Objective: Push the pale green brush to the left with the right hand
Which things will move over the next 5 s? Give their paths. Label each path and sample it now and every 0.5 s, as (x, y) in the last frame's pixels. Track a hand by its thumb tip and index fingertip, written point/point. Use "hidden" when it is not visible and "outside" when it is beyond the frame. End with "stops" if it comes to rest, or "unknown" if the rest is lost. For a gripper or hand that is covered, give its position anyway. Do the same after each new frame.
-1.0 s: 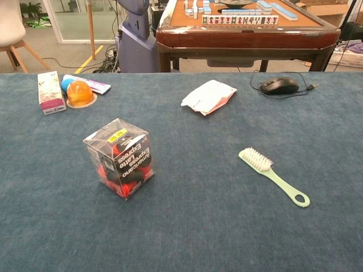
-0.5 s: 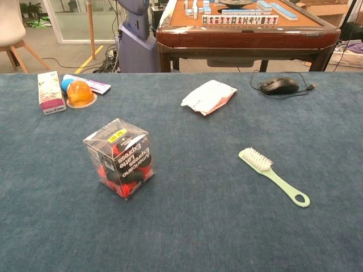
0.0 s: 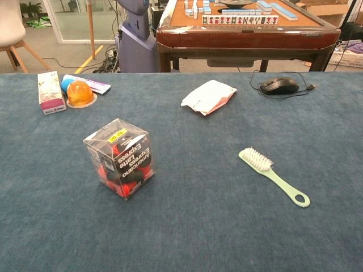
pale green brush: (273, 176) (273, 176) (273, 176) (273, 176) (272, 176) (268, 173) (259, 168) (249, 160) (237, 153) (226, 147) (209, 144)
five-fingered robot hand: outside (349, 135)/(320, 84) (306, 145)/(275, 94) (283, 159)/(248, 110) (271, 167)/(235, 120) (263, 167)/(228, 122) (255, 162)/(220, 119) (244, 155)/(212, 113) (234, 148)/(202, 108) (223, 142)/(194, 104) (206, 138)/(177, 101)

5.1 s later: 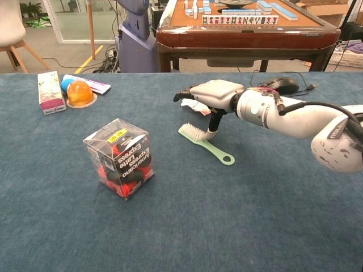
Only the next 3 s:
pale green brush: (205, 143) (190, 141) (184, 141) stops
five-fingered robot hand: (202, 138)/(174, 100) (187, 134)/(161, 97) (184, 131)/(158, 90) (229, 118)/(199, 68) (286, 105)/(255, 49) outside outside

